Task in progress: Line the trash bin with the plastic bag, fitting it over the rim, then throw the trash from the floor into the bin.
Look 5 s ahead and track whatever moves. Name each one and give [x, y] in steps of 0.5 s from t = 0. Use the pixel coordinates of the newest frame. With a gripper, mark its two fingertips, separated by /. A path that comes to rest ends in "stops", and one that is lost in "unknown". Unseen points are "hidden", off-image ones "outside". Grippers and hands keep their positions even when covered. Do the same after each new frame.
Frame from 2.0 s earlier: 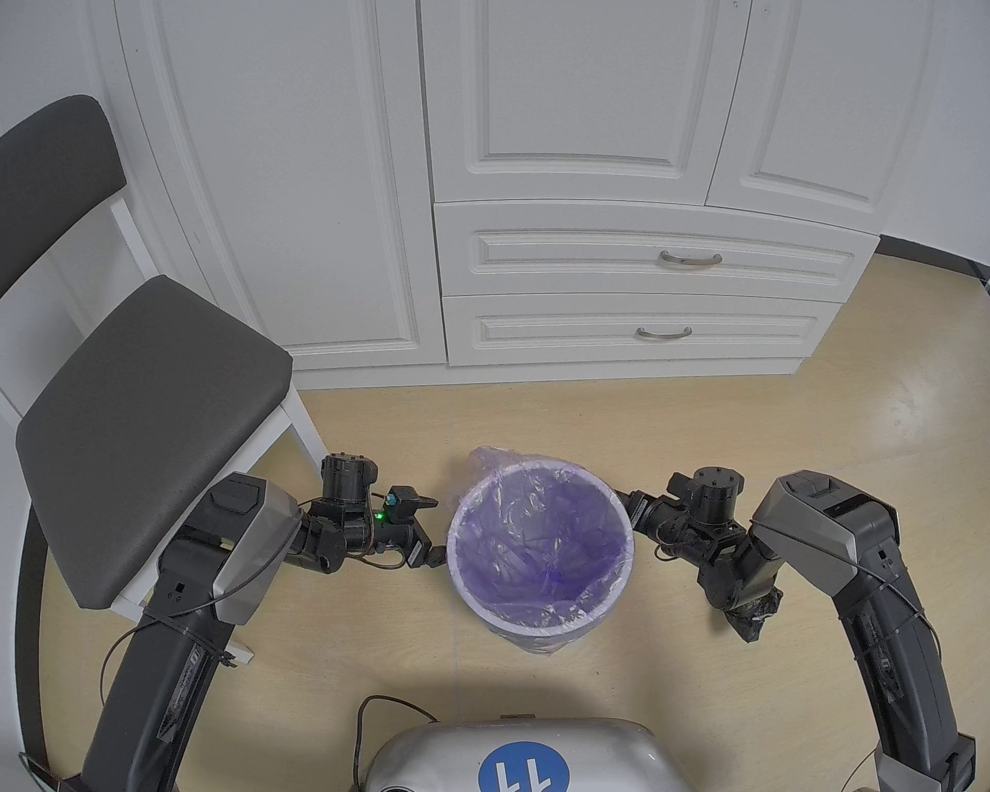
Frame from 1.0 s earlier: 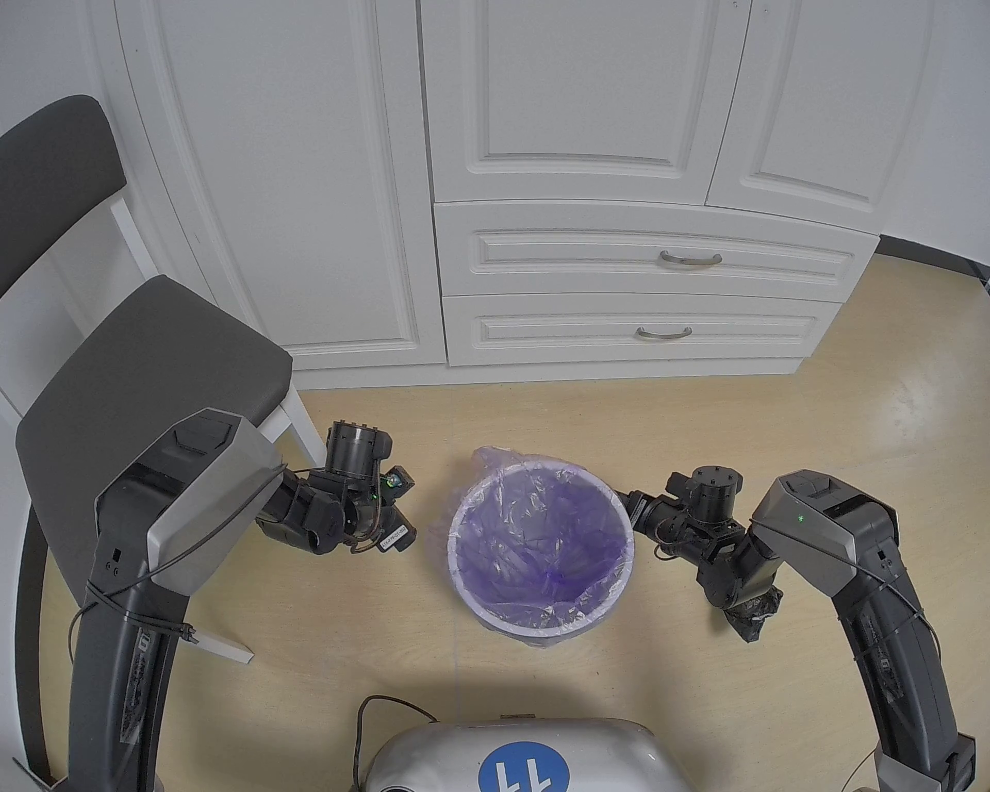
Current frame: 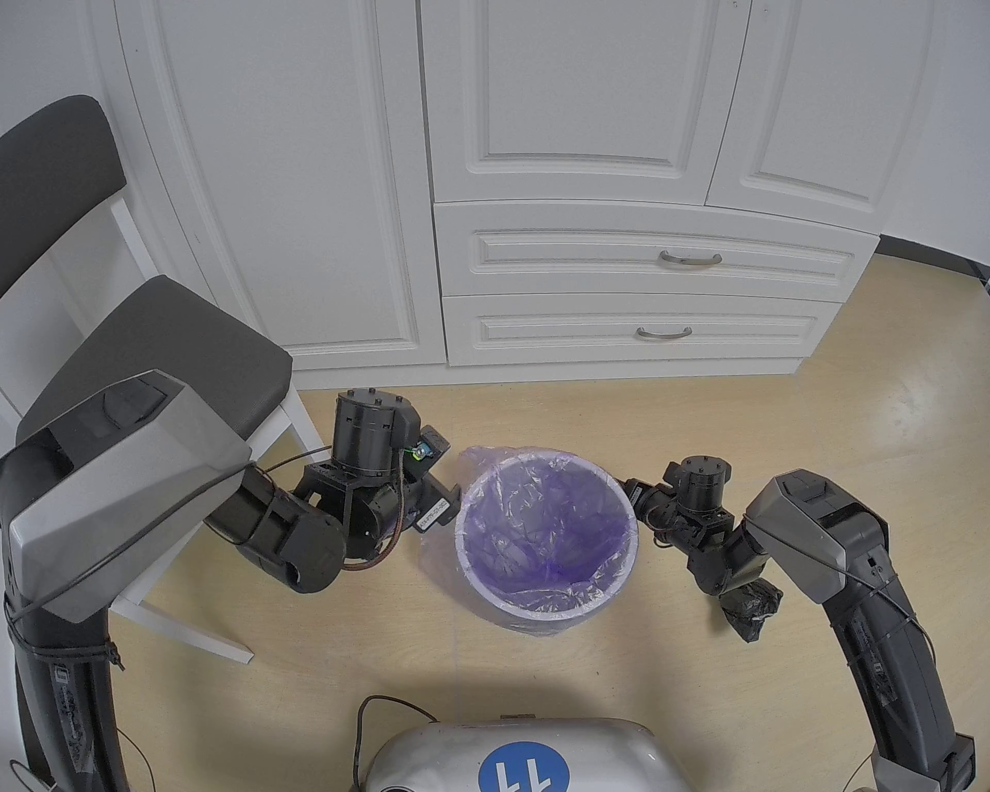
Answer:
robot's left gripper: [394, 431]/[453, 488] [374, 400]/[452, 444] [341, 455]/[423, 499] [314, 468]/[401, 512] [293, 451]/[388, 498] [290, 441]/[388, 490] [288, 443]/[385, 492] [306, 477]/[396, 526] [301, 477]/[390, 524] [308, 460]/[398, 508] [319, 455]/[407, 501]
robot's right gripper: [598, 475]/[640, 490] [619, 470]/[662, 490] [645, 482]/[689, 507] [618, 481]/[665, 506] [626, 477]/[674, 495] [670, 493]/[717, 508] [718, 495]/[761, 514] [755, 539]/[794, 555] [735, 566]/[780, 572] [717, 568]/[762, 570] [713, 566]/[752, 568]

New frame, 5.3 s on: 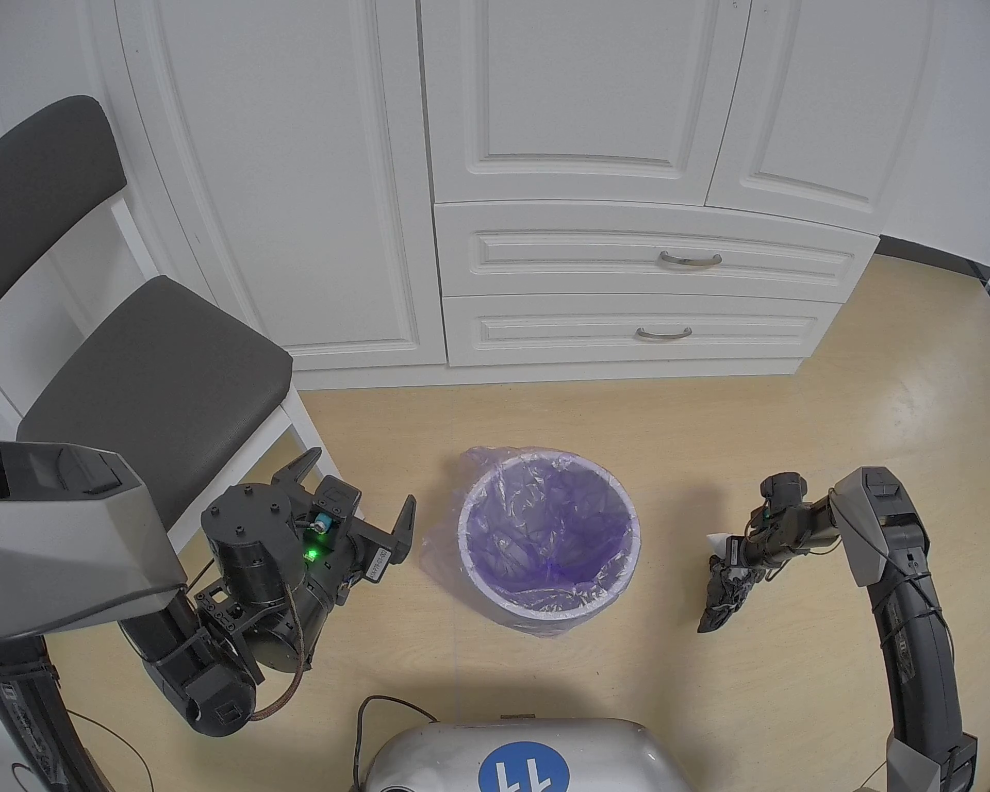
crumpled black and white wrapper: [724, 582] [722, 508] [720, 445] [679, 407] [620, 413] [586, 429] [571, 451] [558, 476] [554, 512] [537, 555] [536, 546]
robot's left gripper: [319, 456]/[407, 501] [307, 440]/[397, 484] [267, 385]/[367, 427] [188, 312]/[302, 351] [62, 268]/[168, 287] [39, 256]/[144, 270] [19, 245]/[120, 256] [16, 251]/[112, 269] [15, 254]/[111, 272] [18, 254]/[115, 273] [21, 258]/[119, 279]
robot's right gripper: [731, 561]/[736, 561] [736, 483]/[740, 484] [736, 406]/[742, 406] [687, 358]/[695, 354] [633, 325]/[643, 320] [552, 439]/[563, 431] [549, 415]/[558, 413] [567, 429]/[575, 427] [560, 475]/[568, 473] [538, 538]/[545, 534] [537, 509]/[545, 506]

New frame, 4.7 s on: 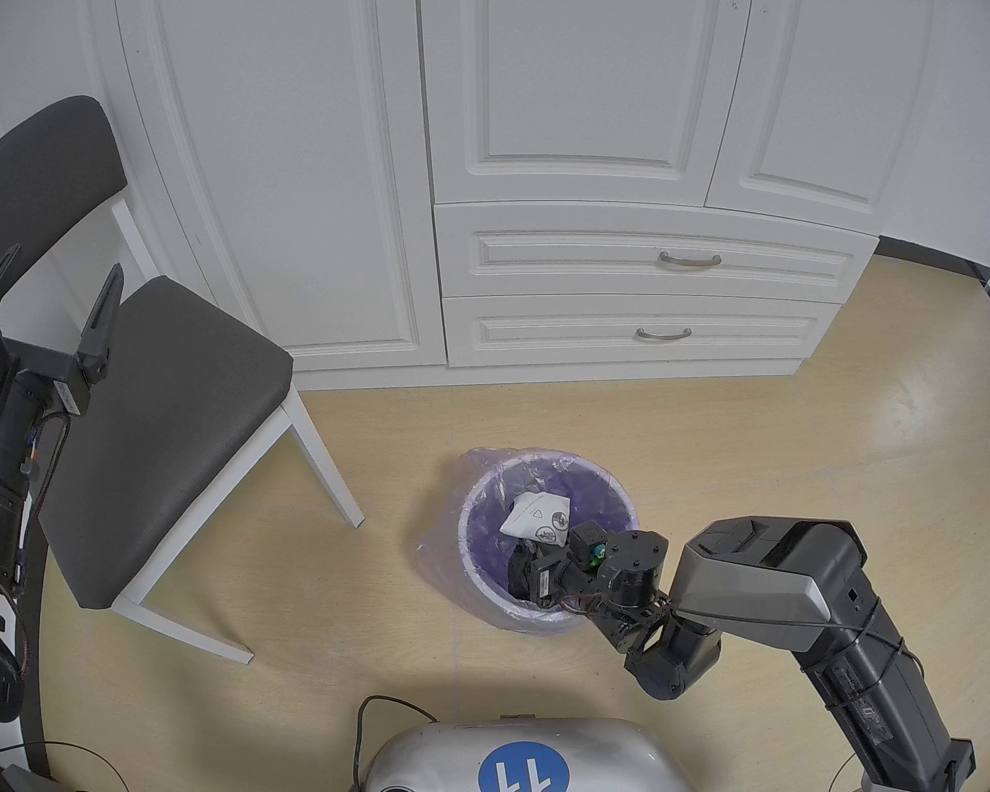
robot's left gripper: [19, 254]/[115, 274] [23, 259]/[120, 282] [24, 260]/[121, 283] [23, 259]/[120, 281] [46, 270]/[147, 299] [98, 343]/[194, 381] [79, 372]/[165, 384] [43, 366]/[125, 363] outside/[52, 329] outside outside
robot's right gripper: [537, 526]/[544, 523] [536, 519]/[543, 517] [503, 528]/[568, 507] [508, 506]/[575, 485] [566, 525]/[633, 484] [718, 491]/[775, 440] [748, 486]/[803, 474] [784, 413]/[828, 415] [877, 361]/[899, 362] outside outside/[535, 96]

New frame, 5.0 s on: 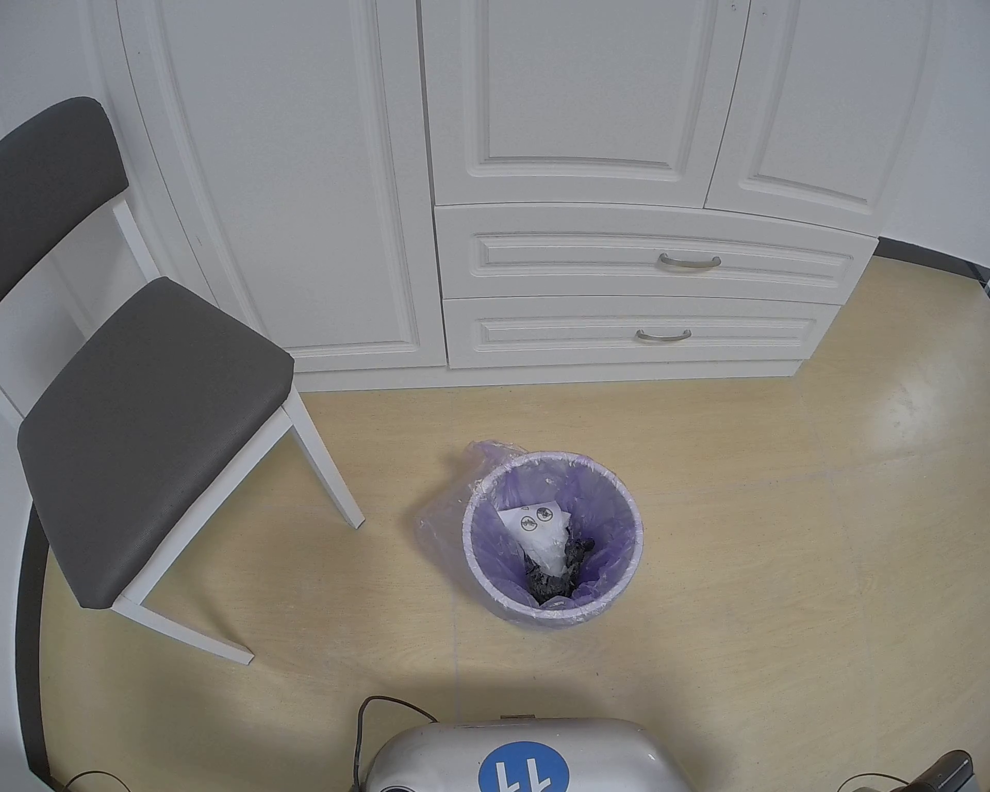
robot's left gripper: outside outside outside outside outside/[12, 624] [9, 648]/[79, 674] [13, 650]/[85, 678] [45, 667]/[119, 706] stops
robot's right gripper: outside/[535, 96] outside outside outside outside outside outside outside [950, 646]/outside [929, 666]/[983, 625] [926, 668]/[984, 625]

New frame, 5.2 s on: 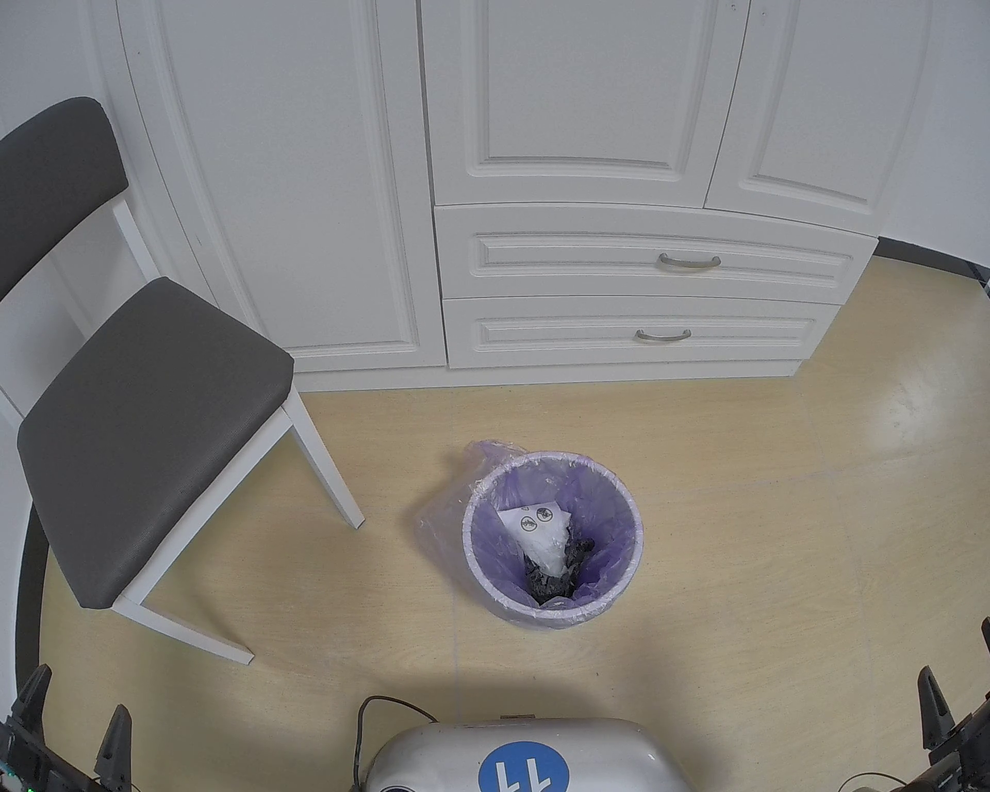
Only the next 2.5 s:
robot's right gripper: [925, 670]/[984, 624] [913, 684]/[972, 633] stops

